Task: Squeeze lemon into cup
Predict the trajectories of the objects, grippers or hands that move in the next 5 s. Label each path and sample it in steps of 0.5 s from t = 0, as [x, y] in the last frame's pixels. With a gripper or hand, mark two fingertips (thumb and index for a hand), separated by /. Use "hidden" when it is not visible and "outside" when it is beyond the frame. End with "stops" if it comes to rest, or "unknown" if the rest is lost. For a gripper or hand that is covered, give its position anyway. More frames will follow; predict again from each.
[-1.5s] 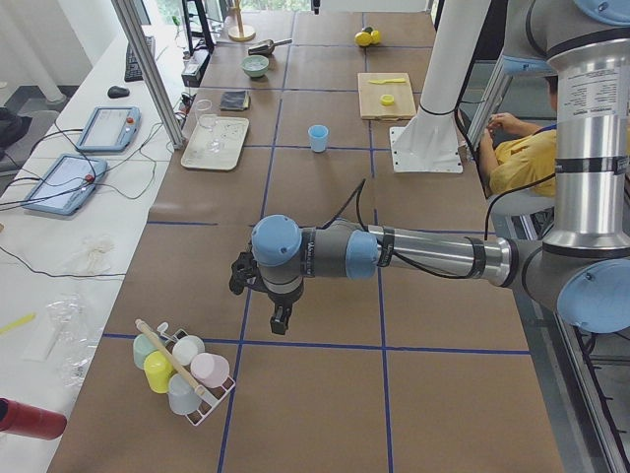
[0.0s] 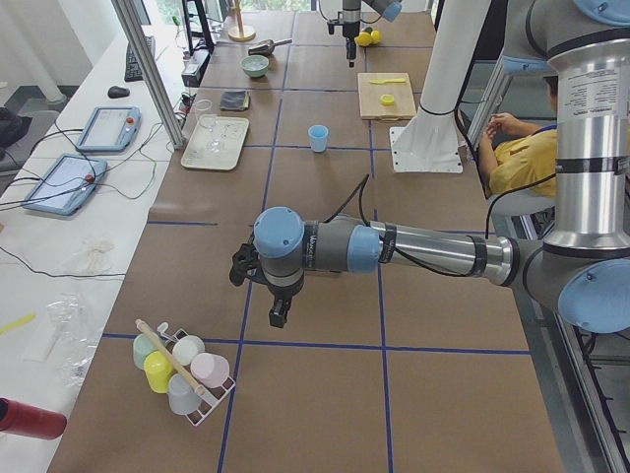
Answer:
yellow lemon slice: [387, 99] [387, 99] [387, 99] [387, 99] [387, 99] [387, 99] [387, 99] [386, 96] [385, 89] [381, 82] [354, 88]
hand on the right: [493, 124]/[489, 119] [492, 127]/[488, 123] [493, 126]/[490, 122] [497, 122]/[494, 118] [499, 120]/[497, 116] [500, 119]/[497, 115] [501, 118]/[497, 115] [510, 104]/[512, 96] [502, 116]/[501, 111] [496, 125]/[491, 124] [504, 114]/[502, 109]
robot's right gripper: [351, 70]/[349, 63] [374, 91]/[370, 83] [383, 102]/[380, 93] [384, 107]/[381, 97] [386, 107]/[383, 97] [389, 108]/[386, 98] [387, 107]/[385, 98] [385, 106]/[384, 99] [385, 100]/[384, 94] [376, 91]/[376, 86] [355, 92]/[356, 88]

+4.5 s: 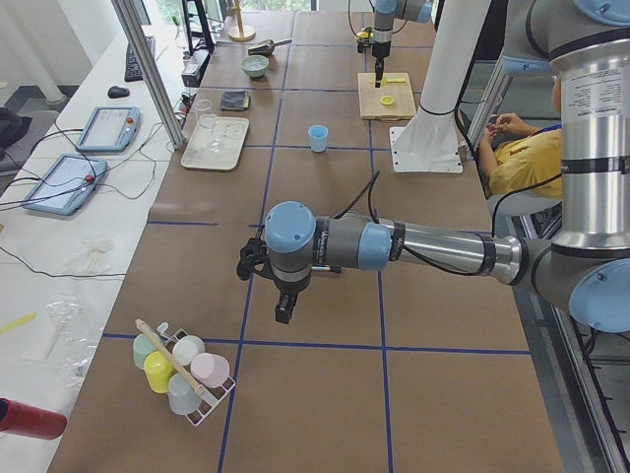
yellow lemon slice: [383, 82] [356, 87] [331, 93] [327, 105] [323, 118] hidden hidden hidden hidden hidden hidden
hand on the right: [495, 126]/[490, 125] [503, 115]/[501, 111] [511, 104]/[512, 97] [507, 111]/[507, 106] [504, 118]/[501, 114] [500, 123]/[496, 121] [495, 128]/[491, 126] [506, 112]/[506, 106] outside outside outside
robot's left gripper: [287, 316]/[299, 282] [289, 317]/[300, 283] [289, 318]/[301, 283] [295, 322]/[305, 287] [298, 323]/[308, 288] [298, 320]/[309, 286] [298, 318]/[308, 284] [290, 305]/[303, 272] [282, 270]/[294, 242] [280, 266]/[287, 241] [282, 267]/[285, 243]
robot's right gripper: [377, 91]/[377, 86] [358, 91]/[359, 87] [325, 103]/[327, 99] [315, 122]/[318, 117] [317, 131]/[320, 125] [317, 133]/[320, 127] [316, 132]/[320, 125] [310, 111]/[316, 103] [310, 76]/[312, 69] [310, 53]/[310, 46] [311, 50]/[310, 43]

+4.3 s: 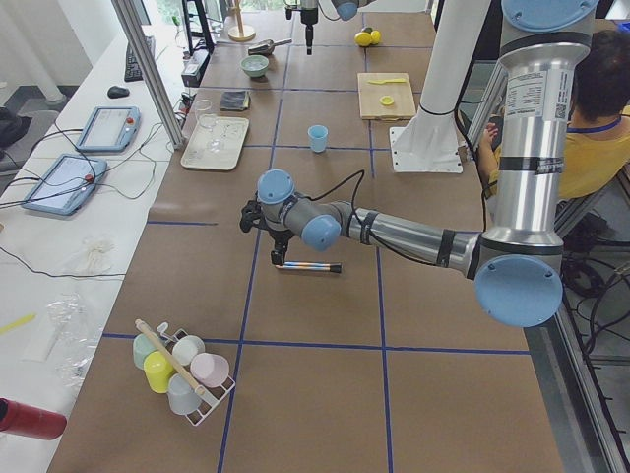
steel muddler with black tip: [309, 267] [309, 267] [309, 267] [309, 267] [309, 267] [309, 267] [309, 267] [309, 267] [308, 254] [307, 225] [304, 186]
robot's left gripper: [282, 262]/[290, 236] [279, 270]/[284, 245] [283, 270]/[286, 247] [283, 276]/[288, 256] [284, 277]/[288, 259] [284, 279]/[288, 261] [284, 277]/[288, 260] [284, 275]/[287, 262] [288, 272]/[290, 263] [288, 252]/[290, 245] [281, 181]/[284, 175]

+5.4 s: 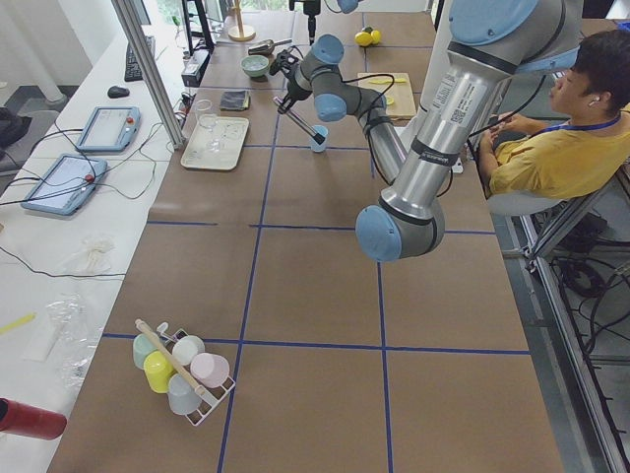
steel muddler with black tip: [299, 120] [304, 112] [309, 104] [311, 103] [311, 110] [311, 116] [312, 118] [314, 117] [305, 89] [291, 117] [283, 155]
hand on the right: [496, 125]/[491, 121] [498, 123]/[494, 118] [499, 120]/[497, 116] [501, 118]/[499, 112] [503, 114]/[502, 107] [504, 110]/[505, 103] [515, 109]/[516, 101] [528, 110]/[529, 101] [506, 114]/[503, 107] [515, 106]/[514, 98] [525, 100]/[525, 90]
robot's left gripper: [280, 115]/[284, 109] [290, 87]/[294, 81] [295, 82]/[300, 78] [301, 93]/[304, 89] [300, 98]/[304, 94] [301, 105]/[304, 102] [302, 108]/[306, 105] [304, 105]/[308, 102] [297, 75]/[301, 72] [270, 92]/[275, 89] [264, 151]/[268, 146]

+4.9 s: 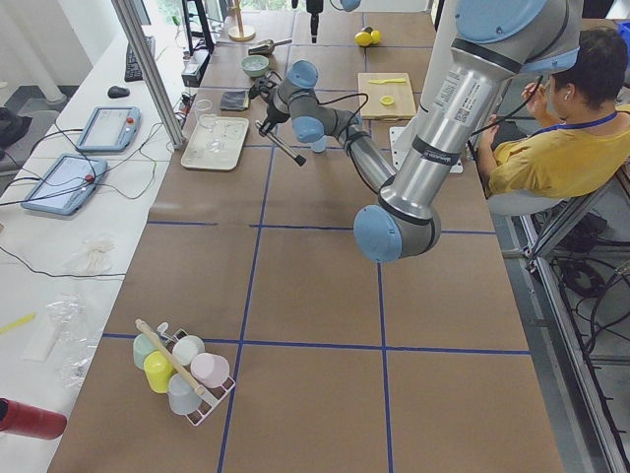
steel muddler with black tip: [281, 143] [293, 192] [296, 238] [296, 261] [297, 266] stops
hand on the right: [525, 100]/[525, 90] outside outside outside outside outside outside outside outside [494, 128]/[491, 122] [493, 133]/[489, 130]
robot's left gripper: [262, 135]/[266, 130] [271, 201]/[273, 194] [275, 249]/[276, 241] [271, 273]/[273, 266] [275, 274]/[276, 266] [279, 272]/[280, 265] [279, 272]/[281, 265] [277, 275]/[281, 254] [271, 261]/[278, 237] [237, 287]/[249, 259] [236, 315]/[248, 284]
robot's right gripper: [315, 46]/[316, 39] [316, 46]/[317, 38] [316, 45]/[317, 38] [316, 45]/[317, 38] [317, 45]/[317, 38] [317, 45]/[318, 38] [317, 45]/[318, 38] [317, 45]/[318, 37] [316, 43]/[316, 35] [303, 28]/[303, 20] [303, 17]/[303, 10]

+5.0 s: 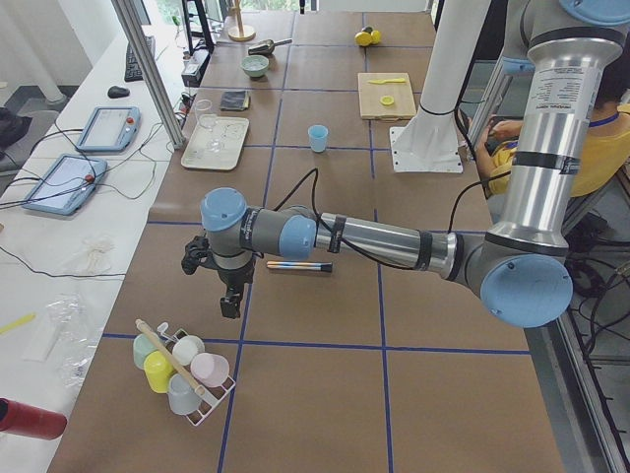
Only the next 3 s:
robot's left gripper: [237, 315]/[249, 284] [254, 307]/[263, 276] [259, 321]/[267, 288] [257, 322]/[265, 289] [267, 331]/[273, 297] stops

